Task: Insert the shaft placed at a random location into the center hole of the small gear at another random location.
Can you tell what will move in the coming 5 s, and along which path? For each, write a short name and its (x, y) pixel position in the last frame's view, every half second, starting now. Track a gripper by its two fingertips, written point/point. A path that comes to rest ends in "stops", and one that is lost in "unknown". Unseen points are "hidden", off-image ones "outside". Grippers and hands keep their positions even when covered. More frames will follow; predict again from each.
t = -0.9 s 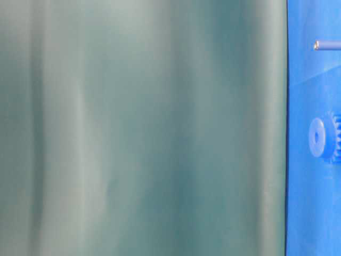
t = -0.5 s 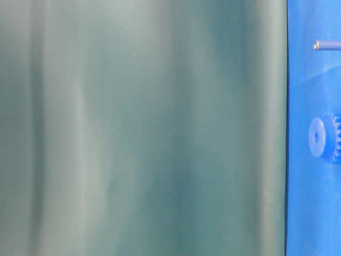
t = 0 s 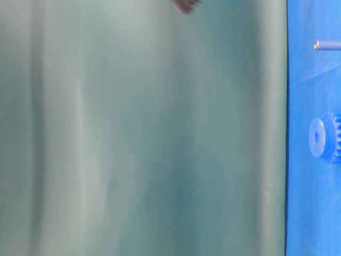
metal shaft: (333, 45) (333, 45) (333, 45) (327, 45) (321, 45) (306, 77) (290, 108) (275, 140) (293, 139) (309, 138) (317, 137)
black robot gripper: (198, 3)/(188, 12) (307, 38)/(283, 42) (333, 50)/(309, 48) (318, 50)/(303, 49) (302, 50)/(298, 50) (288, 82)/(284, 81) (274, 114)/(271, 112) (260, 145)/(257, 143) (278, 146)/(275, 144) (294, 145)/(291, 143) (303, 143)/(298, 140)

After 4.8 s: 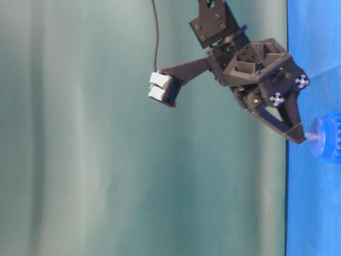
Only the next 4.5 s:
metal shaft: (315, 137) (320, 137) (324, 137) (327, 137) stops
black robot gripper: (301, 142)/(298, 141) (307, 143)/(298, 139) (314, 143)/(299, 136) (310, 143)/(293, 134) (269, 138)/(260, 134) (237, 128)/(233, 126) (239, 84)/(226, 85) (233, 37)/(222, 47) (230, 28)/(218, 39) (230, 28)/(218, 39)

